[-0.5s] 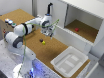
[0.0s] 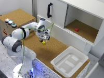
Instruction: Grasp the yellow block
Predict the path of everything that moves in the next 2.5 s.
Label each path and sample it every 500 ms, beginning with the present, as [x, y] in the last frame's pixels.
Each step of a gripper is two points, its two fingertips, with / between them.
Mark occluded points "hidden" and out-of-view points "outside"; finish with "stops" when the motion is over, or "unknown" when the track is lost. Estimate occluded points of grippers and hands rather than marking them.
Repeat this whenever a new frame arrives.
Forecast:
gripper: [46, 39]/[41, 38] [44, 40]/[39, 40] [44, 40]/[38, 40] [45, 41]/[39, 40] [46, 41]/[41, 40] [47, 41]/[42, 40]

